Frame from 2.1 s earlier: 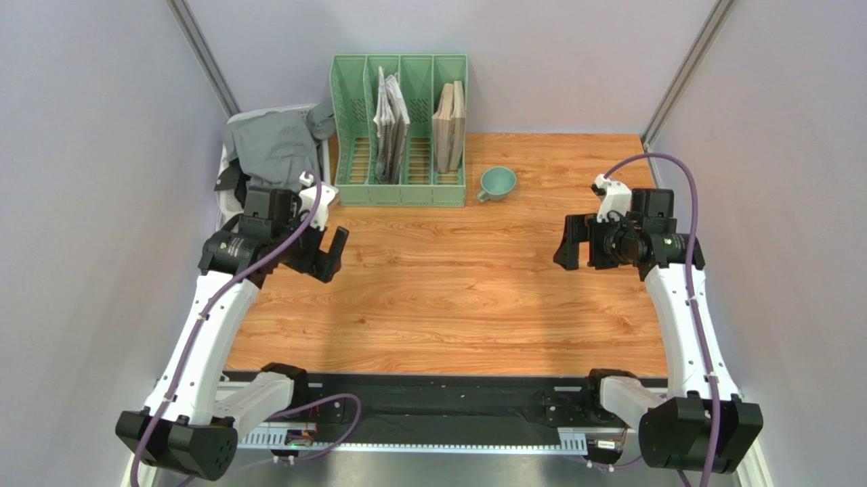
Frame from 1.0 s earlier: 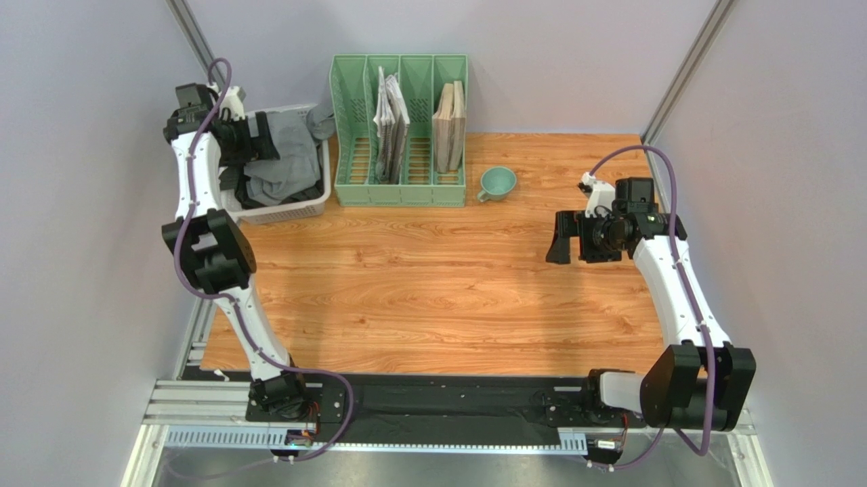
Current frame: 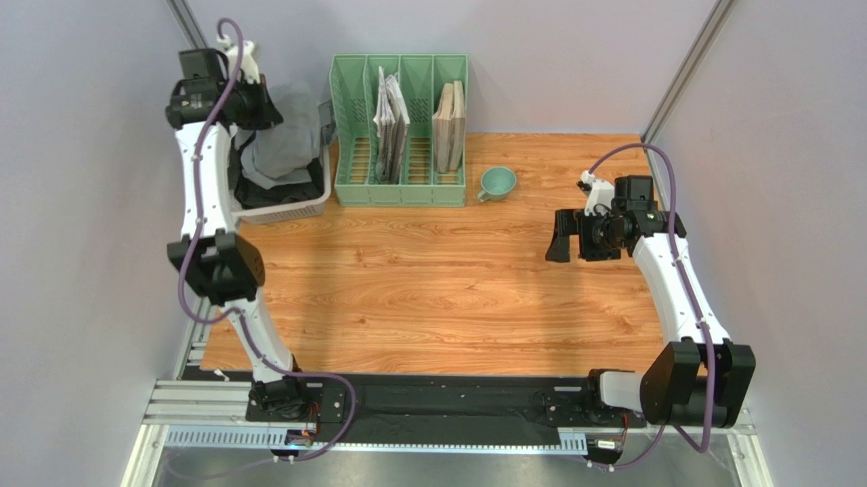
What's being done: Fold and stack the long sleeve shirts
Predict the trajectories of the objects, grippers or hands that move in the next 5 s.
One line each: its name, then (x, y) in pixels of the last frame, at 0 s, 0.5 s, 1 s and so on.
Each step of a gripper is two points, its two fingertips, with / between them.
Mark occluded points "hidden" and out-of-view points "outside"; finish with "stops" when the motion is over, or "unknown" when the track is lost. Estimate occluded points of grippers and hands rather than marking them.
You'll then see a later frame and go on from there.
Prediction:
grey long sleeve shirt: (283, 138) (333, 162) (422, 307) (424, 308) (429, 304) (454, 281) (454, 281) (454, 281) (460, 257) (477, 264) (473, 260)
robot's left gripper: (281, 117)/(281, 117) (301, 70)/(301, 70) (345, 224)/(366, 230) (312, 246)/(332, 255) (312, 252)/(328, 260) (342, 269)/(354, 288) (344, 250)/(361, 261) (354, 264)/(354, 264) (335, 243)/(337, 244) (352, 257)/(369, 268) (371, 250)/(371, 250)
robot's right gripper: (547, 258)/(580, 256) (546, 246)/(579, 242) (545, 256)/(577, 244) (461, 378)/(461, 341) (473, 353)/(473, 353) (543, 248)/(561, 223) (471, 342)/(471, 307) (467, 327)/(467, 327) (529, 235)/(529, 235) (542, 238)/(542, 238) (543, 224)/(543, 224)

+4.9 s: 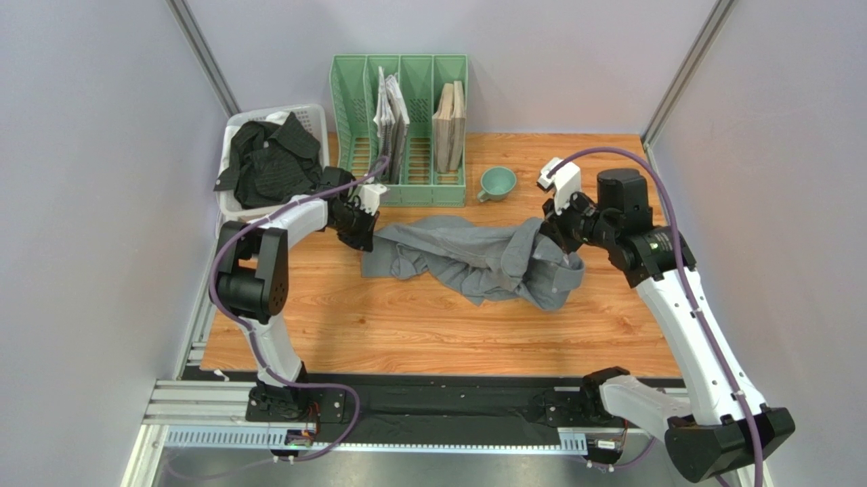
grey long sleeve shirt: (475, 260) (454, 260) (440, 277) (436, 284) (436, 284) (436, 284) (434, 285) (444, 262) (551, 175) (478, 290) (465, 310)
robot's left gripper: (372, 249)/(372, 249) (332, 221)/(332, 221) (344, 247)/(344, 247) (345, 249)/(345, 249) (346, 249)/(346, 249) (345, 249)/(345, 249) (340, 243)/(340, 243) (336, 197)/(336, 197) (329, 161)/(329, 161) (347, 313)/(347, 313) (344, 291)/(344, 291)
robot's right gripper: (542, 228)/(542, 228) (581, 196)/(581, 196) (567, 232)/(588, 226) (504, 313)/(524, 296) (478, 347)/(491, 314) (481, 319)/(481, 319) (517, 224)/(517, 224) (611, 133)/(611, 133) (752, 89)/(752, 89) (580, 248)/(580, 248) (517, 238)/(517, 238)

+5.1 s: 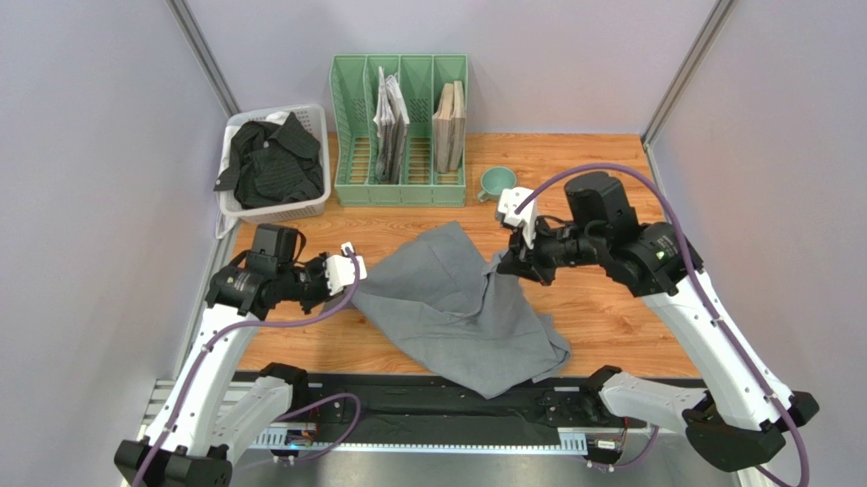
grey long sleeve shirt: (465, 310) (475, 218) (481, 92) (482, 234) (446, 284) (446, 284) (446, 284) (446, 284) (447, 284) (456, 281) (464, 281)
robot's left gripper: (341, 292)/(341, 292) (353, 169)/(353, 169) (322, 50)/(322, 50) (369, 311)/(369, 311) (364, 312)/(364, 316) (350, 263)/(358, 278) (354, 267)/(358, 274) (354, 266)/(359, 276) (356, 268)/(360, 275) (349, 291)/(349, 291) (339, 305)/(339, 305)
robot's right gripper: (500, 266)/(500, 266) (622, 50)/(622, 50) outside (598, 249)/(599, 246) (498, 295)/(498, 295) (487, 215)/(496, 201) (520, 226)/(520, 226) (516, 203)/(528, 193) (507, 222)/(508, 220) (581, 254)/(581, 254) (609, 277)/(611, 277)

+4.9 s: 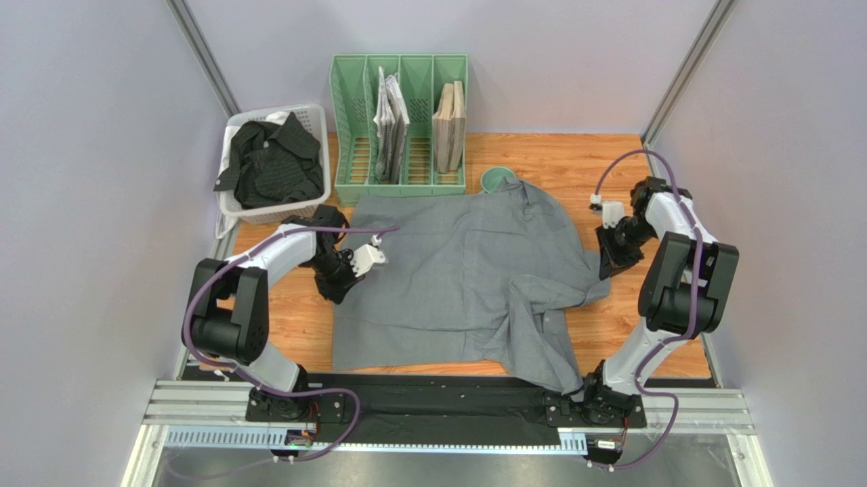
grey long sleeve shirt: (463, 281) (470, 281) (470, 281) (470, 281) (470, 283) (470, 288) (470, 289) (475, 296) stops
robot's left gripper: (340, 303)/(340, 303) (357, 285)/(361, 299) (377, 291)/(381, 307) (379, 259)/(384, 271) (365, 273)/(365, 273) (349, 291)/(349, 291) (357, 265)/(360, 271) (352, 289)/(354, 293) (348, 274)/(352, 282) (356, 226)/(366, 239) (358, 219)/(366, 228)
robot's right gripper: (603, 278)/(603, 278) (591, 259)/(612, 248) (534, 289)/(547, 270) (525, 280)/(528, 276) (582, 319)/(582, 319) (611, 337)/(619, 319) (559, 265)/(568, 256) (575, 321)/(582, 311) (586, 281)/(604, 260) (546, 207)/(568, 192) (535, 205)/(549, 197)

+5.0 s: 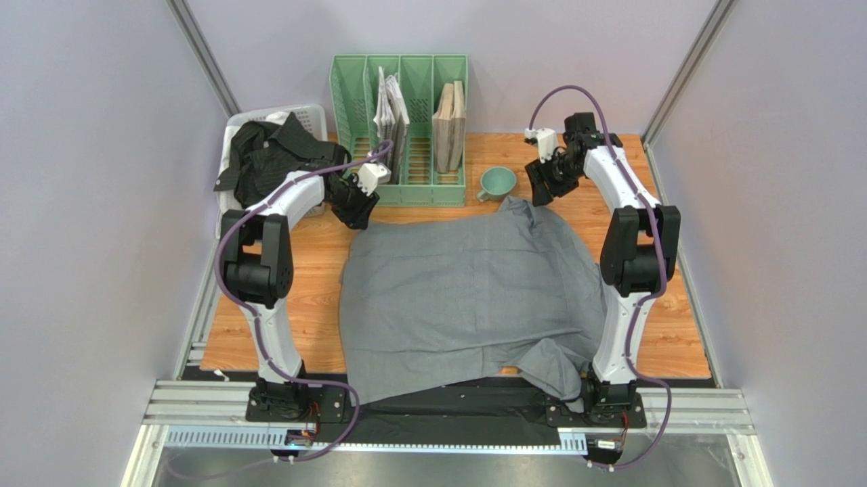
grey long sleeve shirt: (478, 300) (478, 300) (478, 300) (478, 307) (478, 316) stops
robot's left gripper: (358, 219)/(366, 227) (365, 222)/(373, 231) (372, 229)/(372, 229) (364, 211)/(365, 212) (370, 226)/(376, 238) (376, 244)/(379, 257) (381, 229)/(386, 248) (387, 253)/(387, 257) (367, 292)/(367, 294) (355, 246)/(362, 262) (351, 256)/(351, 256)
robot's right gripper: (535, 205)/(549, 197) (535, 201)/(536, 201) (538, 205)/(538, 205) (552, 238)/(552, 238) (556, 278)/(556, 278) (557, 276)/(557, 276) (558, 279)/(558, 279) (558, 282)/(558, 282) (561, 286)/(561, 286) (558, 279)/(566, 271) (559, 284)/(570, 279)

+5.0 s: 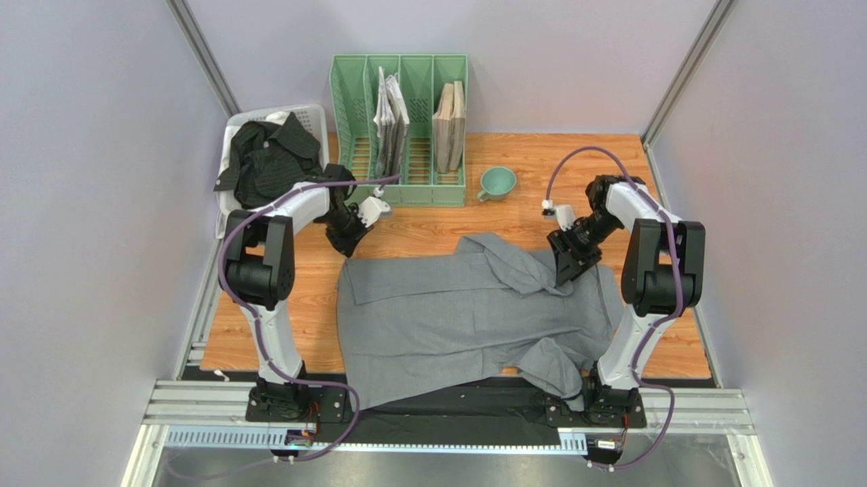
robot's left gripper: (351, 256)/(351, 256) (362, 241)/(367, 251) (364, 251)/(368, 259) (363, 259)/(363, 259) (361, 261)/(361, 261) (370, 241)/(372, 244) (385, 230)/(392, 239) (371, 255)/(381, 266) (358, 258)/(365, 268) (362, 247)/(362, 247) (356, 215)/(367, 229)
robot's right gripper: (559, 284)/(570, 279) (512, 234)/(527, 222) (468, 244)/(484, 227) (479, 235)/(479, 235) (504, 187)/(504, 187) (514, 264)/(514, 264) (504, 274)/(520, 248) (559, 256)/(579, 245) (576, 249)/(576, 249) (579, 243)/(579, 243) (584, 221)/(603, 214)

